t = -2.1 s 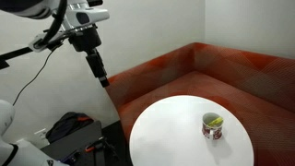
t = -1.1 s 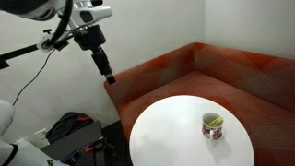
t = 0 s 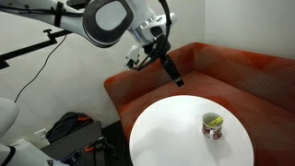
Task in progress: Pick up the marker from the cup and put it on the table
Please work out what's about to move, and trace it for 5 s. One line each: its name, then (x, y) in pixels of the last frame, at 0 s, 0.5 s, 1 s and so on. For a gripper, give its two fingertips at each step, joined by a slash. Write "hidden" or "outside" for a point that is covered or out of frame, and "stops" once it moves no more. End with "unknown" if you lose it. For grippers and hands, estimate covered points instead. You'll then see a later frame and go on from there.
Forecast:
gripper: (182, 84)/(175, 73) (193, 97)/(187, 85) (197, 98)/(191, 85) (206, 106)/(202, 92) (213, 112)/(208, 98) (216, 116)/(211, 103) (219, 119)/(214, 106) (221, 121)/(217, 109) (222, 122)/(218, 112) (222, 122)/(218, 113) (223, 123)/(219, 114)

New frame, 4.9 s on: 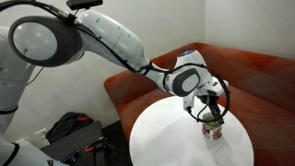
yellow marker: (214, 123) (214, 123) (214, 123) (215, 125) (215, 124) (216, 119) (215, 109) (205, 100) (186, 97) (176, 101) (168, 100)
gripper: (223, 123)/(219, 114) (222, 124)/(219, 116) (223, 124)/(220, 118) (223, 122)/(221, 119) (222, 121)/(221, 118) (226, 112)/(224, 110) (223, 102)/(222, 100) (213, 90)/(212, 87) (193, 87)/(191, 84) (184, 95)/(183, 92) (175, 93)/(173, 91)

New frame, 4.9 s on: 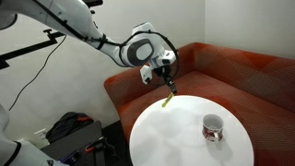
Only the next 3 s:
yellow marker: (168, 100) (167, 100) (165, 103) (166, 107) (168, 111) stops
gripper: (176, 93)/(174, 91) (173, 95)/(172, 93) (172, 98)/(171, 96) (174, 104)/(173, 102) (176, 107)/(175, 105) (178, 107)/(176, 101) (180, 97)/(177, 89)

